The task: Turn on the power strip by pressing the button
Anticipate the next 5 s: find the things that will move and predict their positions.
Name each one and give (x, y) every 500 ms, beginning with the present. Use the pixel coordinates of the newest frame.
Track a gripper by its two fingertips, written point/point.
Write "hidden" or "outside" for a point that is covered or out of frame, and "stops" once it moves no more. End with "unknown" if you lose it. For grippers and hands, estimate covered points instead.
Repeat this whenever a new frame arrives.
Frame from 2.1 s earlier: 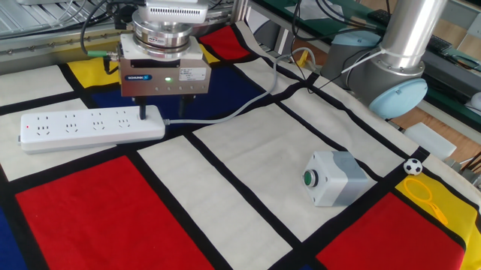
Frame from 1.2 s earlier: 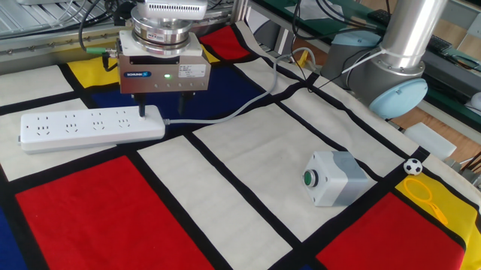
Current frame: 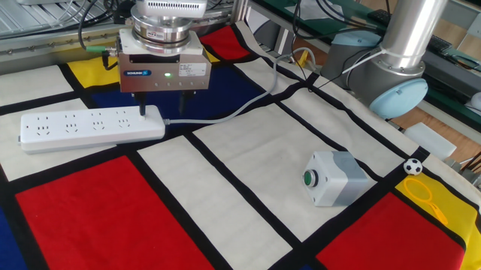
gripper: (179, 111)/(143, 112) (179, 112)/(143, 113) (178, 113)/(142, 114) (177, 114)/(141, 115) (176, 116)/(141, 117) (177, 118)/(141, 118) (174, 115)/(148, 115) (171, 109)/(146, 109) (173, 108)/(135, 105) (160, 113)/(135, 107) (149, 120)/(126, 111)

